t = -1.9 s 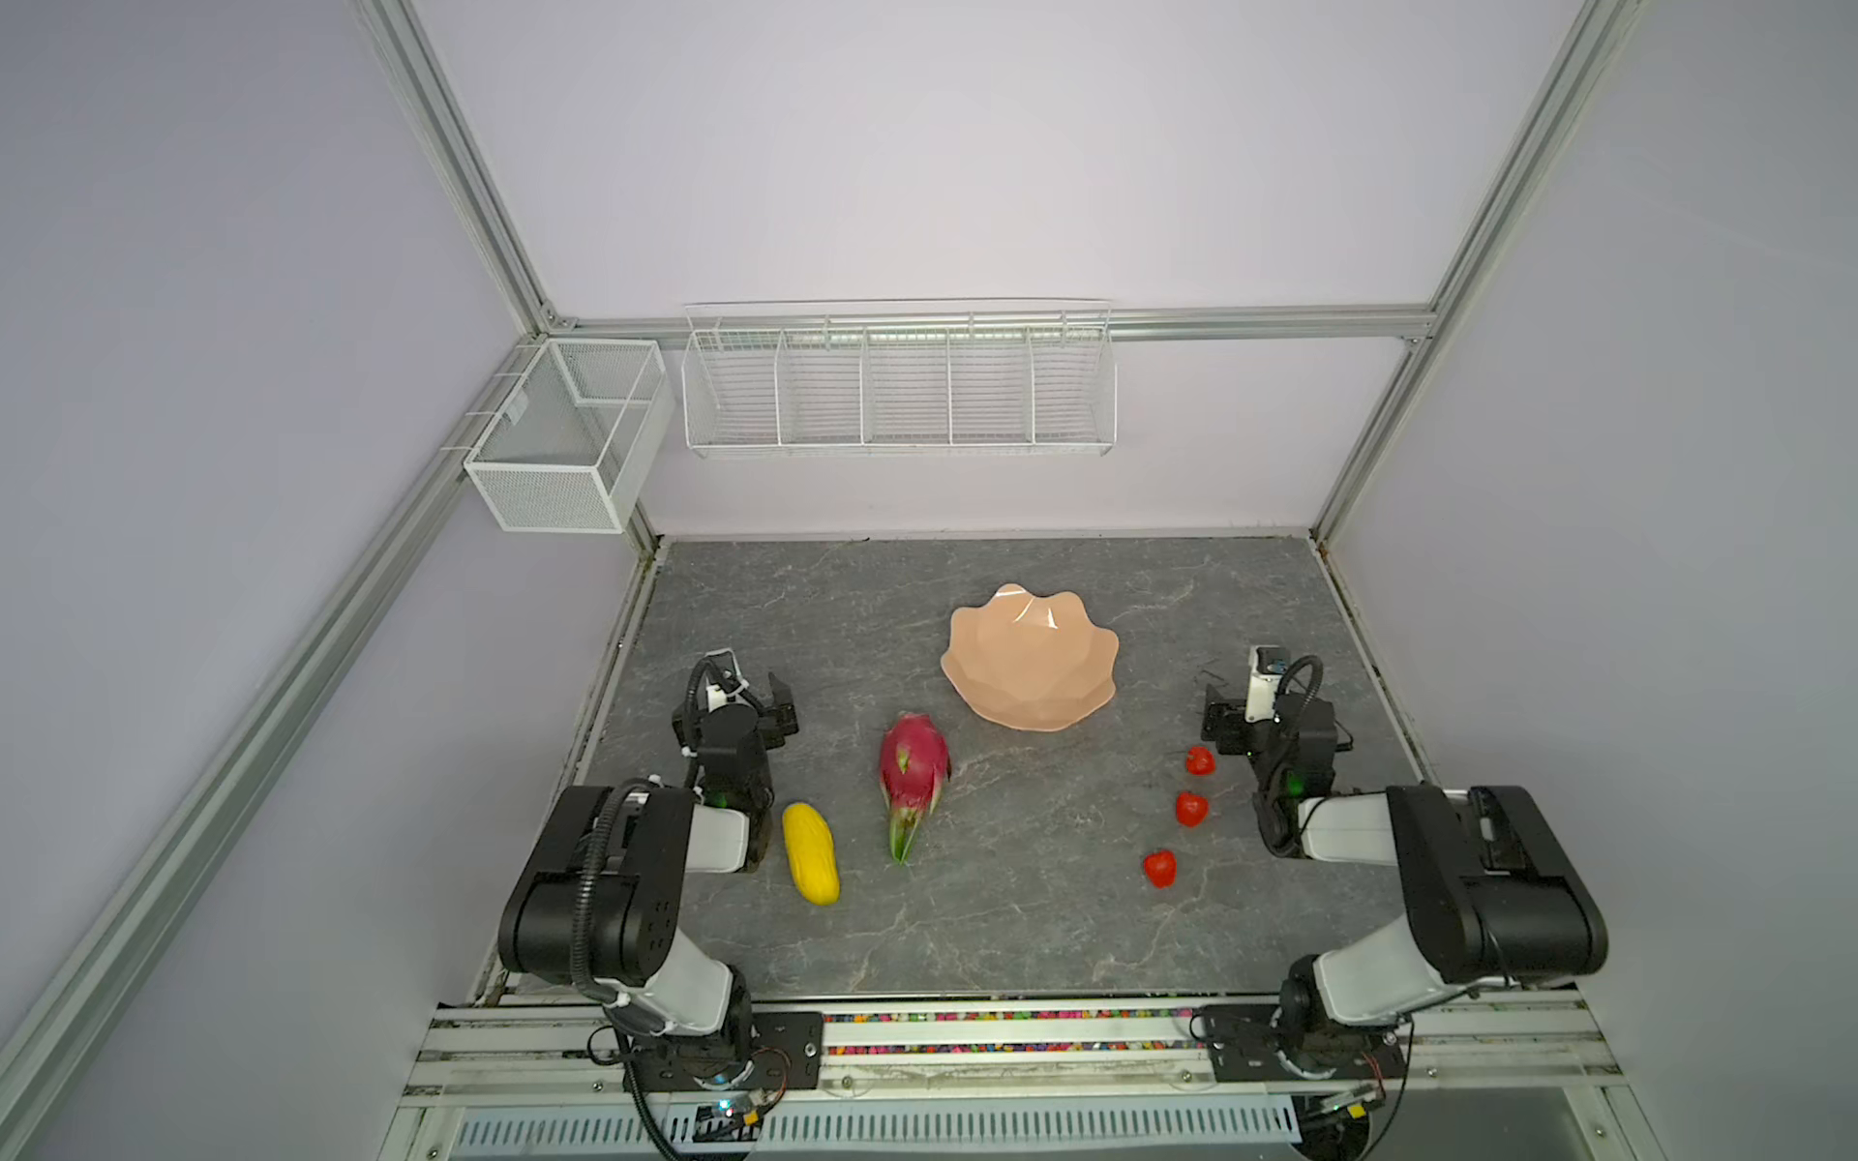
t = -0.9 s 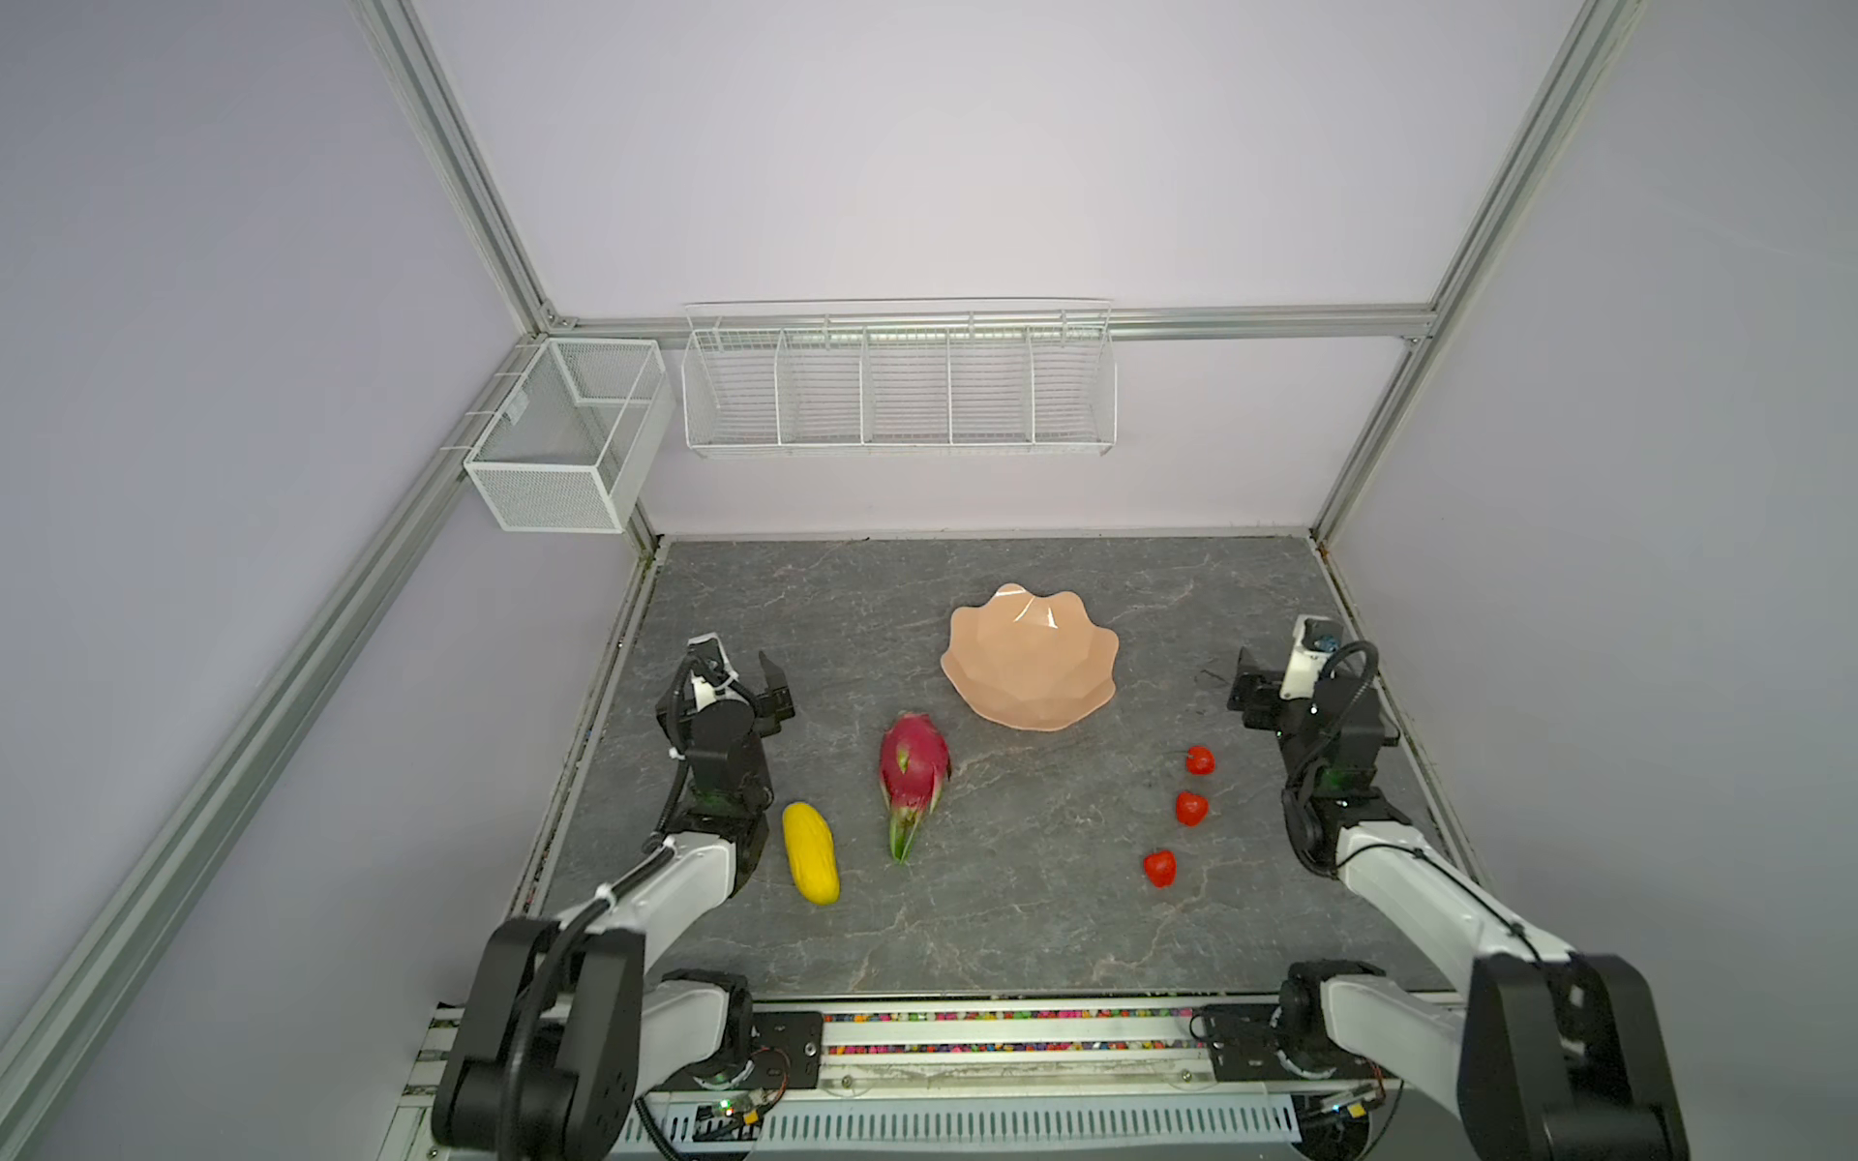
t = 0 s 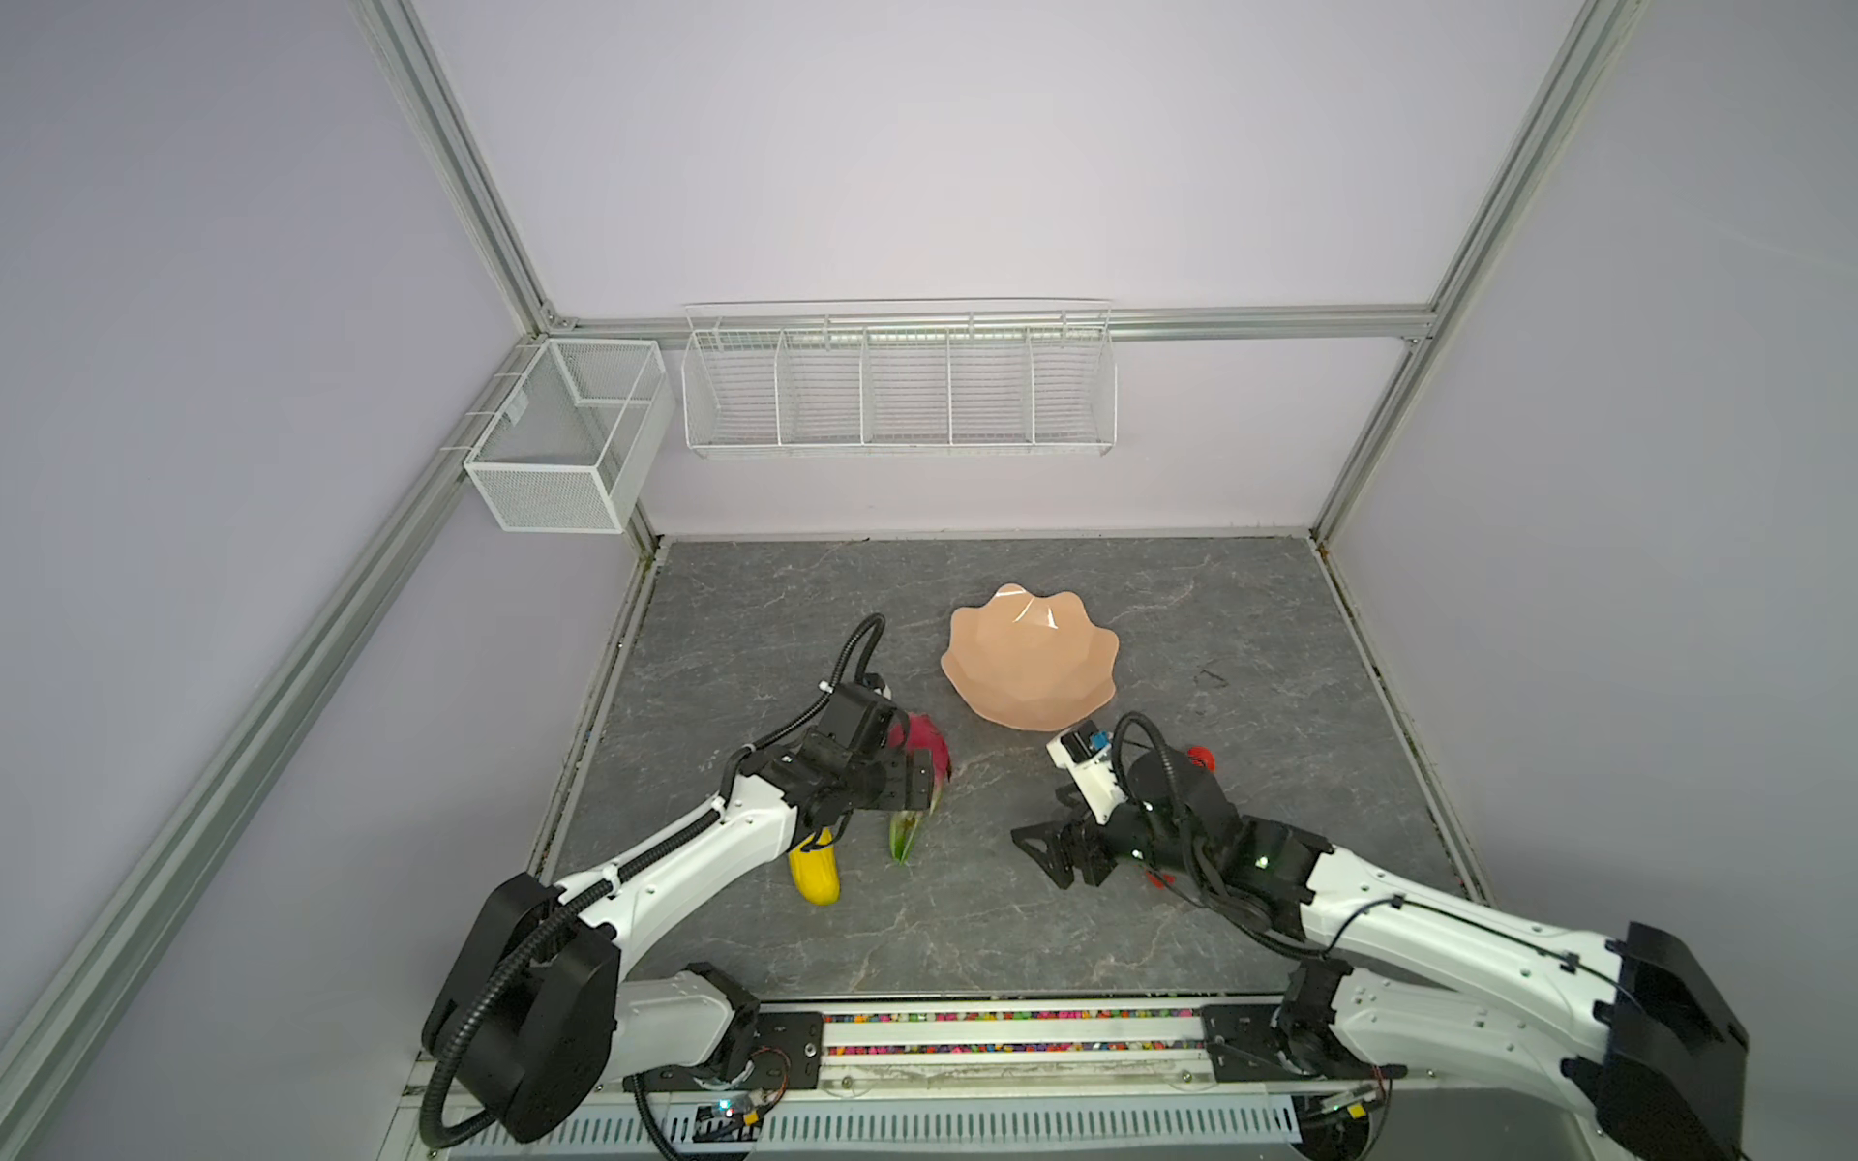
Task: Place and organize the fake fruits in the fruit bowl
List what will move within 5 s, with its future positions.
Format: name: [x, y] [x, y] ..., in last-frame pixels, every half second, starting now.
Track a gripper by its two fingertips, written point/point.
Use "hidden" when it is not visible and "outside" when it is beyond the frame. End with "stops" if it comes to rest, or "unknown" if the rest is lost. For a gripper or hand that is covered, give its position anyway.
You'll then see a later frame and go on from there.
pink dragon fruit: [915, 775] [917, 764] [915, 735] [998, 636] [1023, 649] stops
yellow mango: [810, 853] [810, 853] [810, 853] [810, 853] [810, 853] [810, 853] [810, 853] [810, 853] [810, 853] [818, 853] [873, 789]
robot's left gripper: [857, 773]/[929, 775] [877, 766]/[946, 768] [878, 747]/[929, 747] [966, 632]/[1013, 635] [1009, 654]/[1049, 664] [1000, 654]/[1052, 666] [973, 628]/[1033, 641] [804, 778]/[870, 771] [768, 852]/[832, 833] [790, 855]/[845, 839] [851, 776]/[892, 769]
robot's right gripper: [1013, 836]/[1056, 796] [973, 826]/[1014, 783] [988, 809]/[1033, 768] [1060, 732]/[1115, 717] [1079, 734]/[1134, 720] [1084, 740]/[1139, 726] [1067, 745]/[1119, 731] [977, 802]/[1014, 765] [954, 828]/[989, 786] [954, 829]/[989, 789] [1013, 767]/[1055, 742]

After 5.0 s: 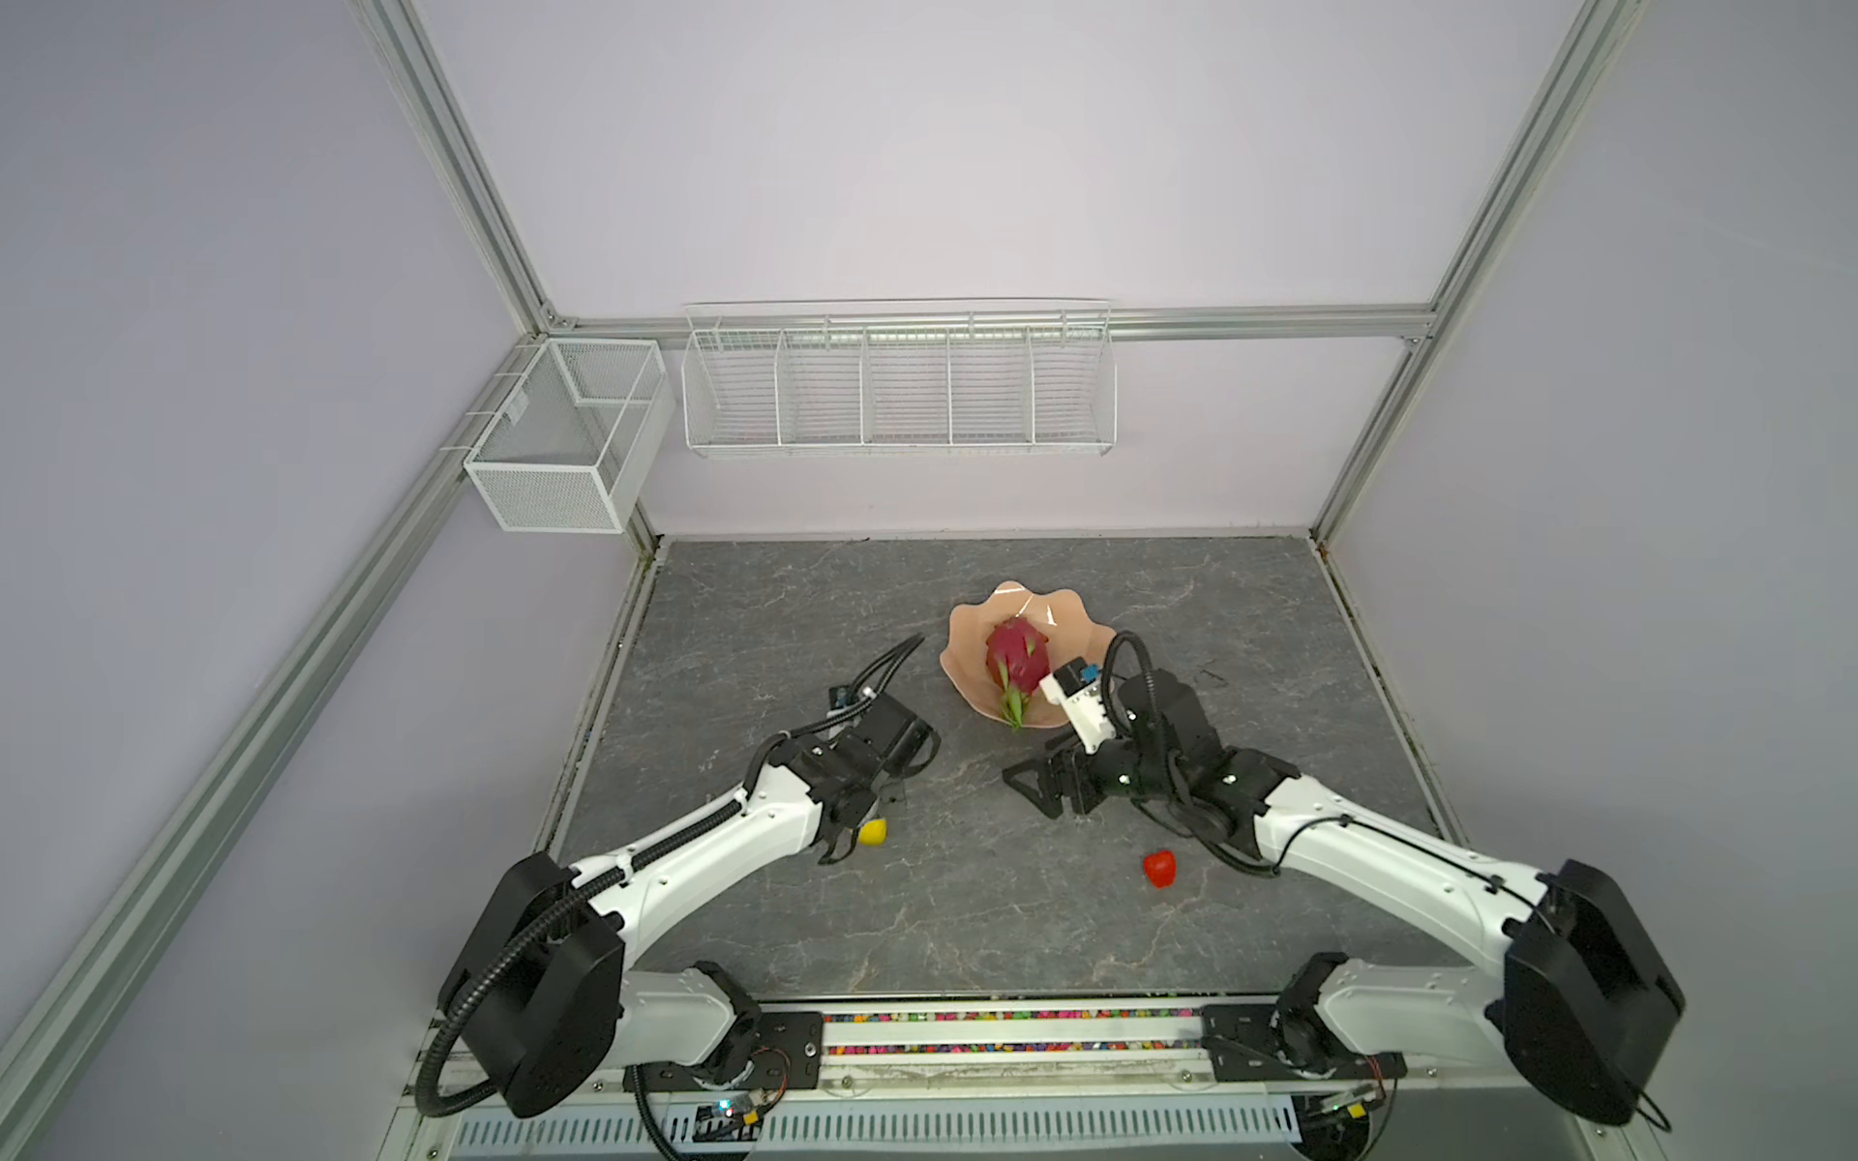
yellow mango: [865, 801] [968, 647] stops
robot's left gripper: [842, 792]/[882, 785] [954, 636]/[991, 637] [963, 642]/[1003, 645] [956, 642]/[1003, 646] [1002, 750]/[1057, 797] [1050, 777]/[1096, 839] [1049, 769]/[1097, 831] [1043, 763]/[1091, 826] [981, 721]/[1041, 777] [924, 698]/[993, 739] [922, 697]/[992, 738]
robot's right gripper: [1004, 776]/[1045, 749] [1066, 756]/[1112, 738] [1085, 769]/[1133, 752] [1100, 761]/[1153, 752] [1159, 801]/[1227, 817] [1165, 803]/[1226, 819] [1170, 802]/[1211, 812] [1172, 801]/[1203, 809] [1146, 752]/[1174, 755] [1071, 673]/[1096, 673] [1055, 686]/[1080, 686]

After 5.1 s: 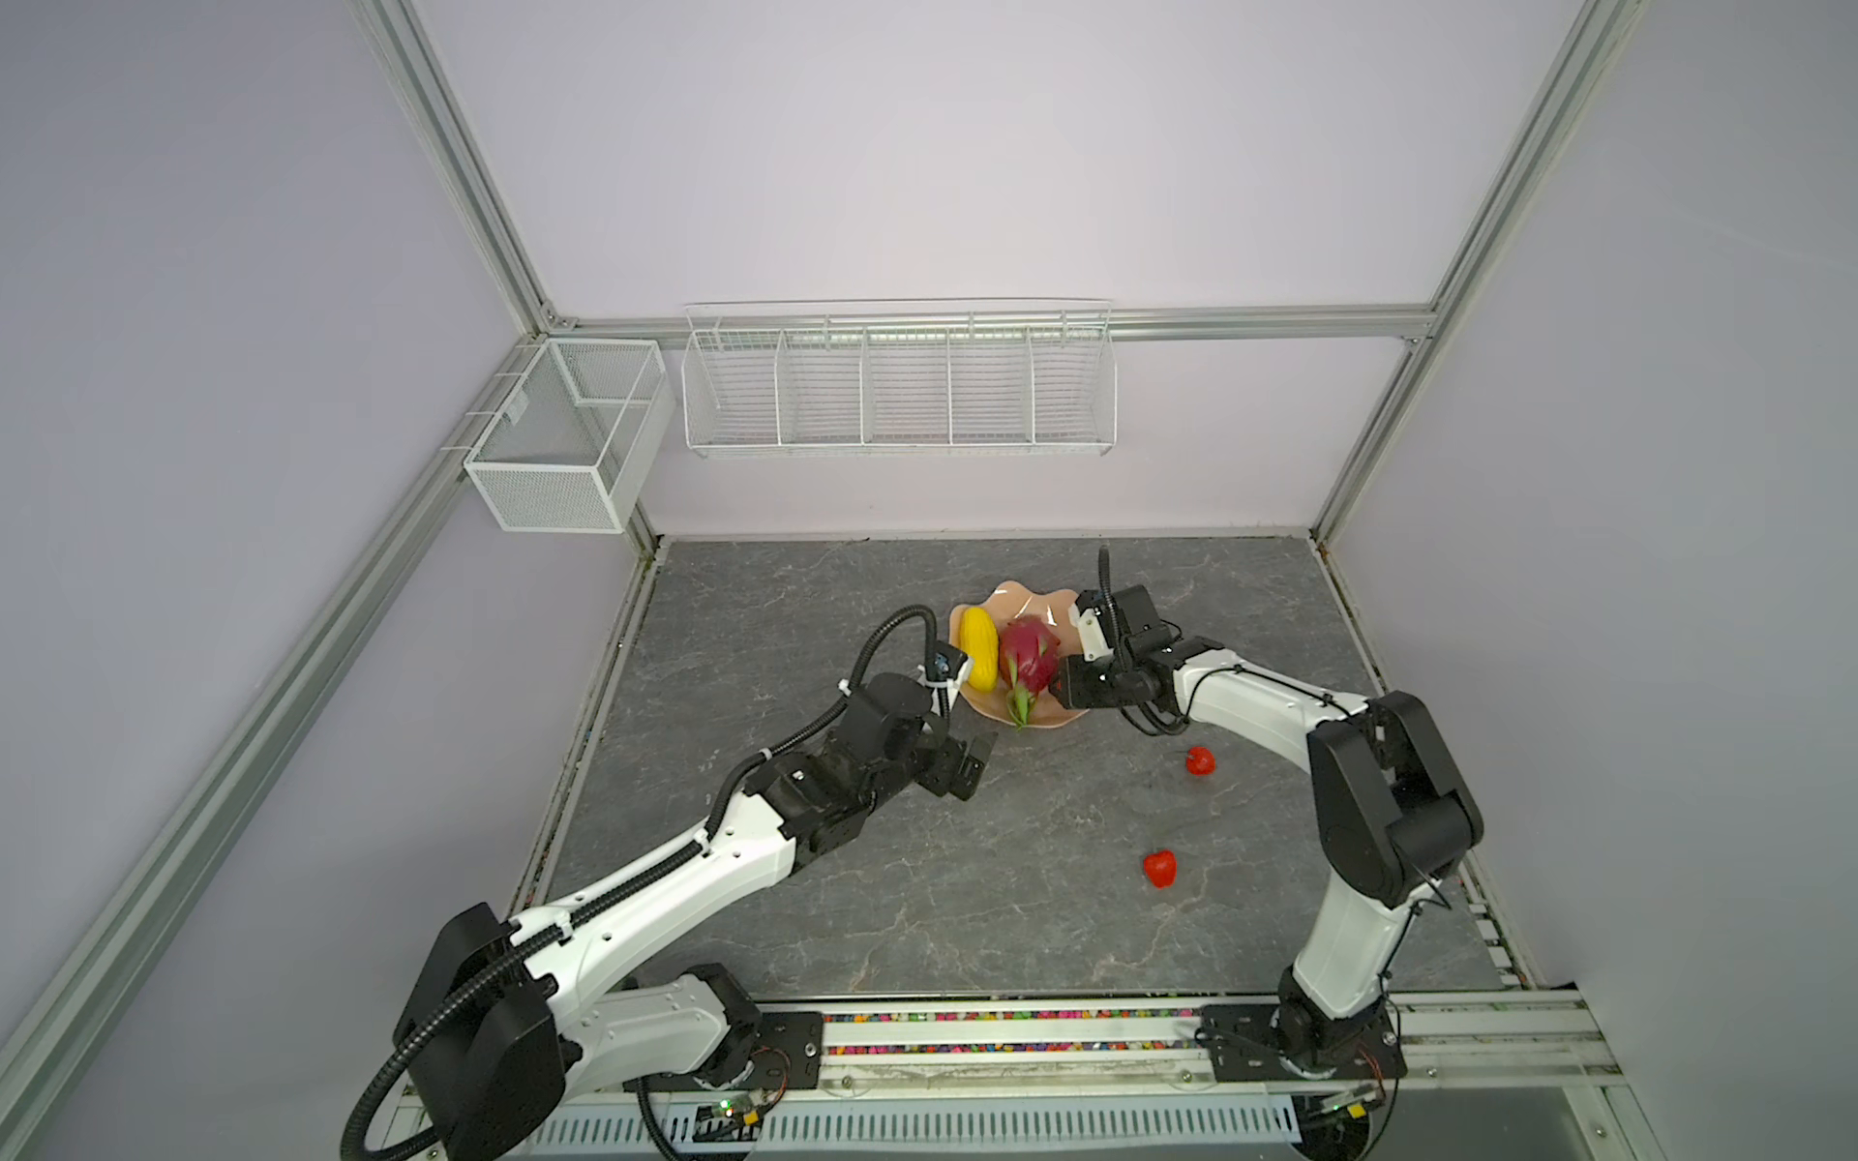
robot's left gripper: [922, 697]/[992, 738] [922, 697]/[992, 738] [924, 698]/[993, 739] [961, 724]/[1020, 773] [1011, 791]/[1056, 851] [1011, 791]/[1057, 850] [1006, 782]/[1055, 841] [951, 698]/[1021, 736] [940, 689]/[1012, 719] stops
robot's right gripper: [1050, 687]/[1075, 686] [1043, 682]/[1070, 680] [1042, 684]/[1074, 680] [1098, 702]/[1146, 698] [1135, 856]/[1187, 857] [1141, 864]/[1184, 862] [1141, 857]/[1172, 854] [1099, 723]/[1129, 721] [1069, 647]/[1095, 647] stops

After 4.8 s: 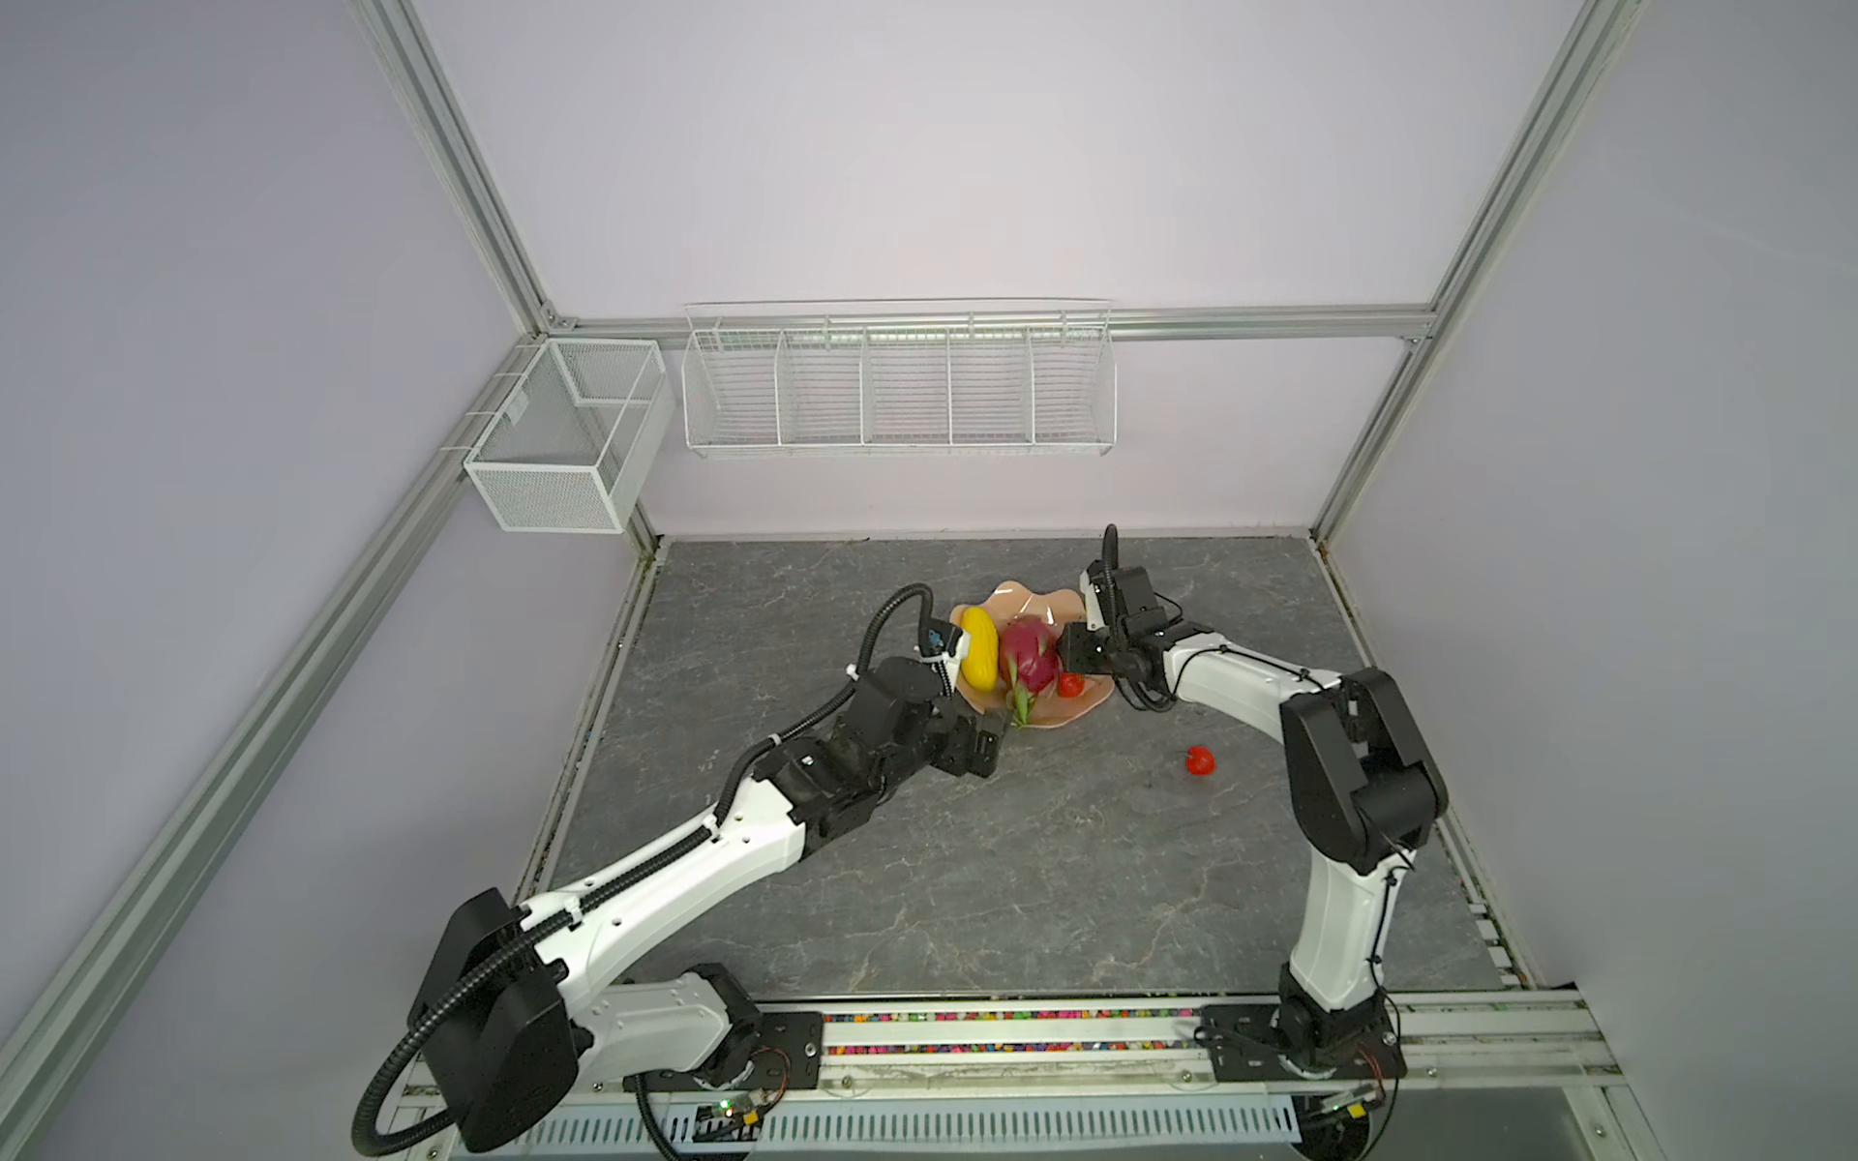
robot's left gripper: [935, 689]/[1008, 716] [934, 691]/[1008, 717] [952, 699]/[1021, 731] [1045, 743]/[1099, 798] [1047, 742]/[1099, 798] [1047, 744]/[1097, 804] [1044, 738]/[1095, 799] [1037, 737]/[1089, 797] [1010, 711]/[1072, 766] [928, 691]/[1002, 726] [922, 697]/[996, 730]
robot's right gripper: [1058, 646]/[1083, 646] [1055, 646]/[1087, 646] [1078, 621]/[1112, 622] [1181, 764]/[1223, 769] [1191, 767]/[1234, 763] [1189, 770]/[1228, 751] [1185, 767]/[1215, 748] [1182, 759]/[1205, 745] [1133, 713]/[1157, 700] [1048, 673]/[1068, 665] [1039, 683]/[1062, 675]

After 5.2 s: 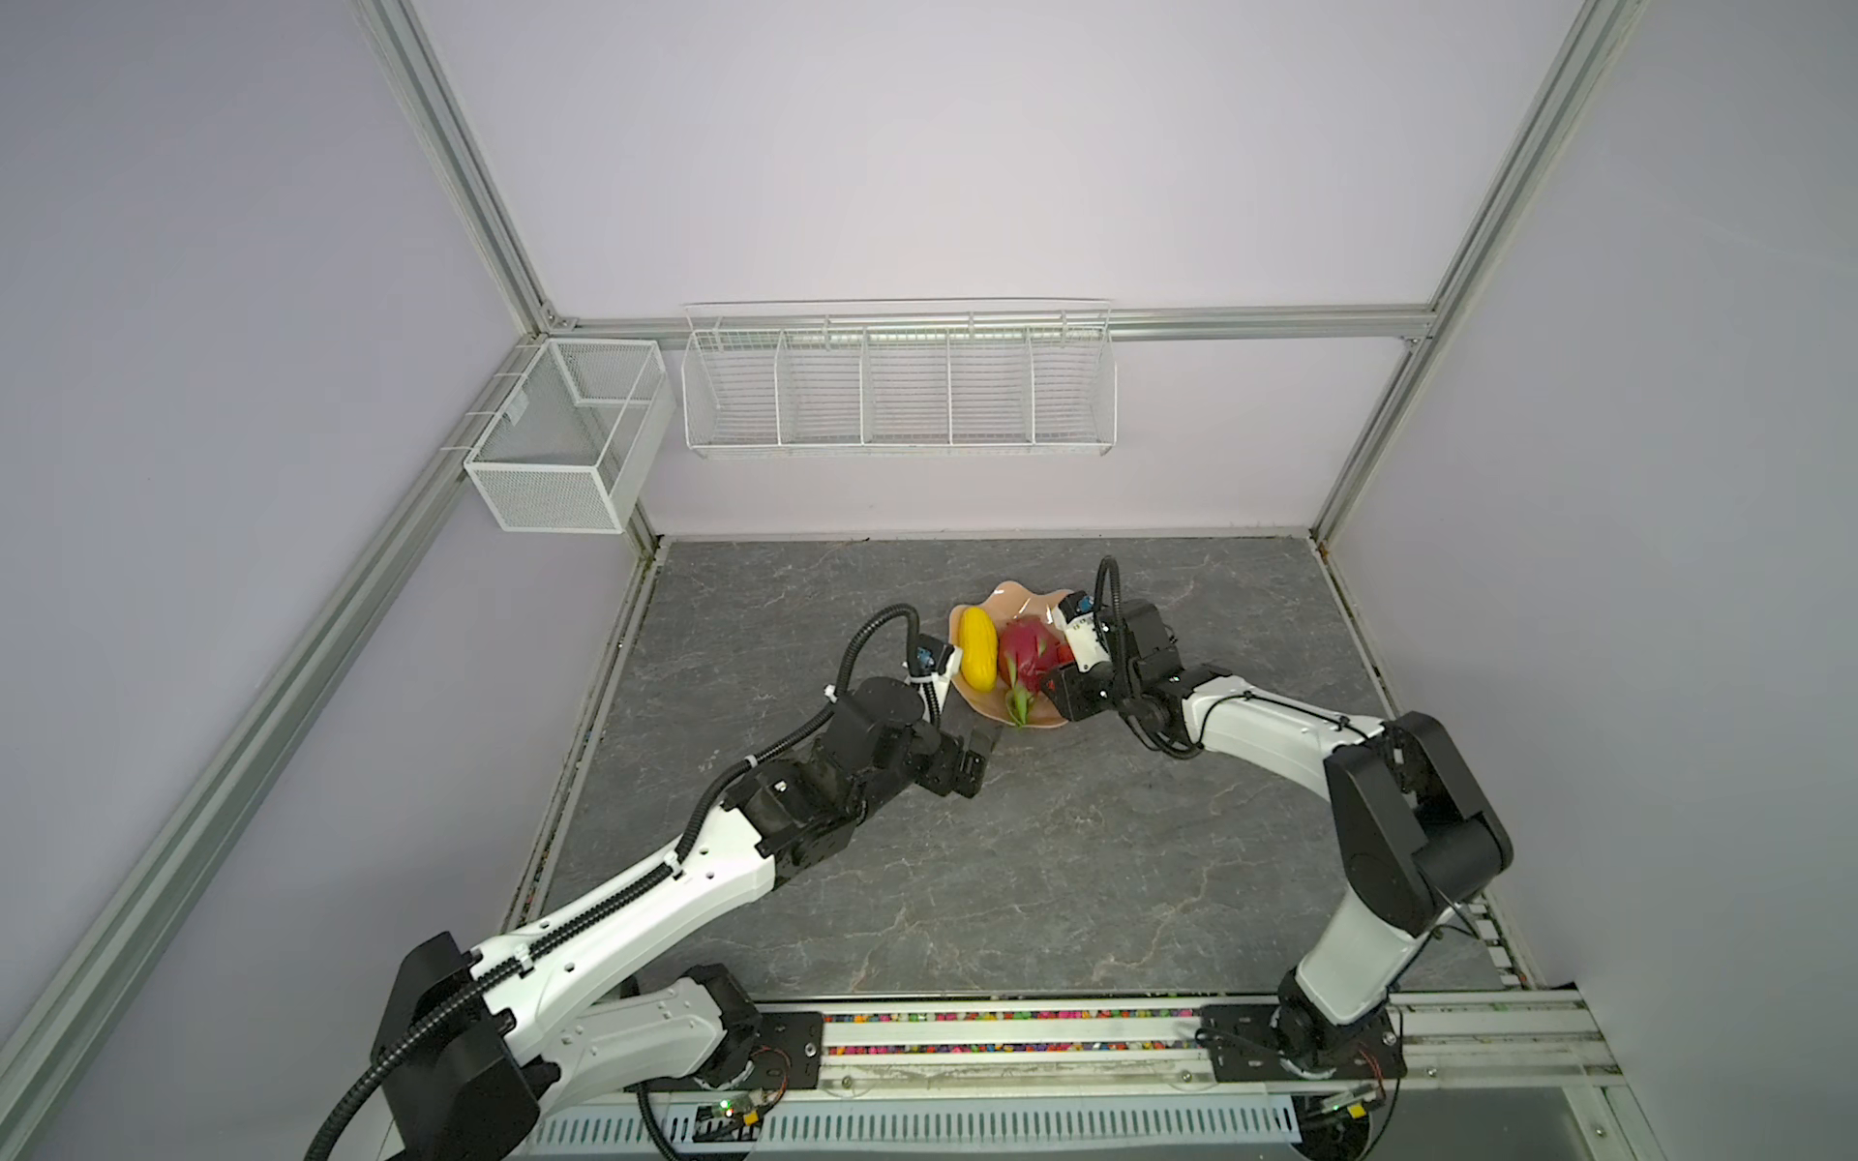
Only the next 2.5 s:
robot's left gripper: [922, 697]/[996, 731] [921, 696]/[995, 730] [863, 668]/[945, 694] [661, 738]/[742, 707] [682, 725]/[754, 702] [681, 697]/[754, 674]
robot's right gripper: [1040, 684]/[1065, 675] [1039, 689]/[1071, 676] [1121, 627]/[1177, 614] [1249, 724]/[1324, 740] [1220, 698]/[1289, 704] [1215, 687]/[1280, 691]

